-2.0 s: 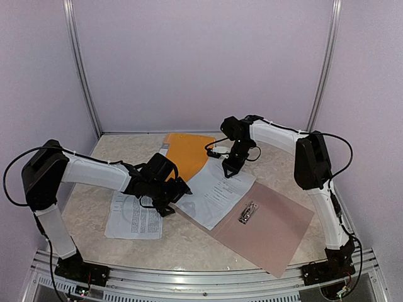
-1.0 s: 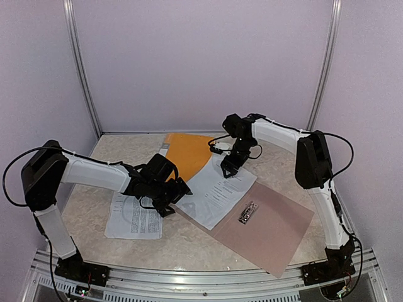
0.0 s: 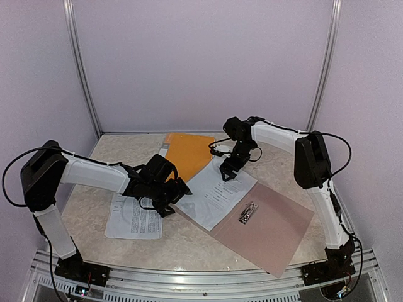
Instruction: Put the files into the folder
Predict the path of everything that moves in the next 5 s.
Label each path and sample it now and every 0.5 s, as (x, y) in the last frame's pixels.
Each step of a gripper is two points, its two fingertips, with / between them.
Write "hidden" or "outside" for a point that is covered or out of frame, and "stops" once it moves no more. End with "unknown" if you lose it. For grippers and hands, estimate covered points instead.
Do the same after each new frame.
right gripper: (224, 181)/(230, 180) (223, 181)/(229, 181) (222, 182)/(229, 181) (223, 181)/(230, 180) (224, 179)/(230, 179) (219, 179)/(226, 179) (218, 181)/(225, 181) (217, 181)/(225, 181) (216, 179)/(224, 179) (216, 178)/(225, 178) (221, 174)/(229, 177)

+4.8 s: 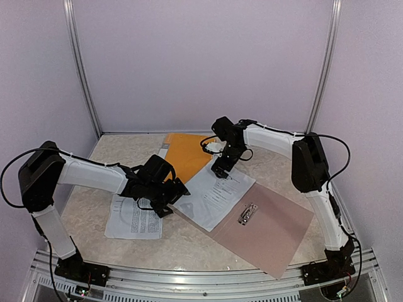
white sheet with sparse text: (213, 193) (212, 193) (212, 193) (212, 193) (211, 194) (208, 198) (208, 203) (208, 203) (208, 203) (208, 203) (211, 195)
left gripper: (173, 213)/(190, 194) (159, 219)/(181, 202) (161, 194)/(186, 185) (167, 193)/(189, 186) (173, 193)/(192, 189) (175, 200)/(191, 197) (179, 209)/(194, 207) (201, 208)/(206, 202) (240, 216)/(246, 209) (251, 221)/(258, 216) (244, 222)/(251, 215)
right gripper: (217, 177)/(225, 178) (227, 170)/(236, 174) (243, 195)/(250, 201) (241, 210)/(247, 215) (240, 221)/(245, 224) (244, 220)/(250, 222) (247, 215)/(254, 219) (243, 196)/(247, 204) (267, 178)/(271, 186) (274, 175)/(279, 183) (271, 178)/(278, 186)

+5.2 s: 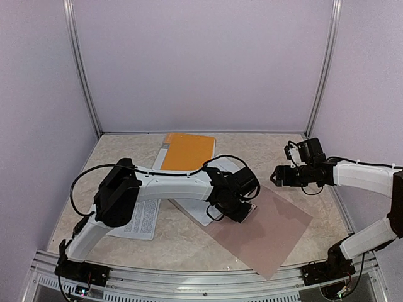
pink folder with metal clip: (244, 215) (229, 218) (216, 220) stops
white sheet with sparse text: (213, 191) (198, 193) (186, 193) (196, 186) (196, 185) (196, 185) (197, 185) (199, 185) stops
white sheet with dense text columns: (133, 213) (127, 219) (122, 224) stops
left gripper: (241, 222)/(249, 213) (221, 227)/(229, 218) (202, 230)/(212, 222) (199, 221)/(209, 216) (198, 222)/(206, 218) (198, 223)/(203, 219) (198, 223)/(201, 220) (199, 223)/(200, 220) (198, 221)/(200, 219) (196, 218)/(198, 216) (196, 218)/(198, 215)
right gripper: (271, 179)/(277, 186) (254, 189)/(266, 196) (239, 198)/(256, 204) (235, 192)/(253, 200) (233, 195)/(252, 202) (221, 205)/(234, 210) (214, 213)/(221, 216) (217, 212)/(223, 216) stops

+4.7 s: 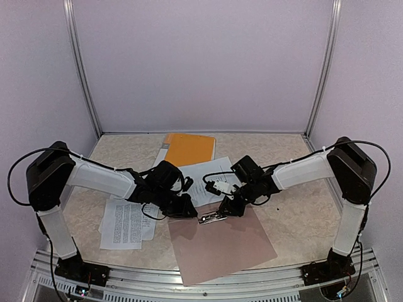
left gripper: (196, 217)/(198, 215) (196, 218)/(198, 216) (199, 218)/(201, 215) (199, 217)/(200, 215) (198, 217)/(199, 215) (198, 218)/(199, 216) (198, 218)/(200, 216) (198, 217)/(200, 215) (200, 214)/(201, 211) (202, 207)/(206, 204) (188, 199)/(199, 195)

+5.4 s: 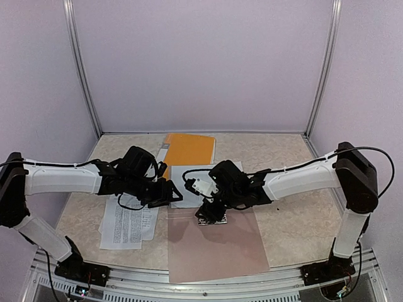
left gripper: (170, 203)/(183, 199) (167, 206)/(179, 201) (167, 206)/(179, 201) (163, 208)/(177, 203) (157, 209)/(175, 203) (153, 209)/(172, 201) (153, 209)/(171, 201) (142, 208)/(162, 199) (121, 207)/(143, 197) (101, 211)/(120, 198) (100, 210)/(116, 199)
right gripper: (196, 215)/(207, 221) (207, 210)/(216, 215) (220, 211)/(227, 216) (211, 214)/(219, 219) (206, 215)/(212, 220) (213, 215)/(218, 218) (225, 214)/(230, 218) (222, 210)/(229, 216) (198, 201)/(208, 209) (150, 205)/(166, 212) (141, 213)/(156, 219)

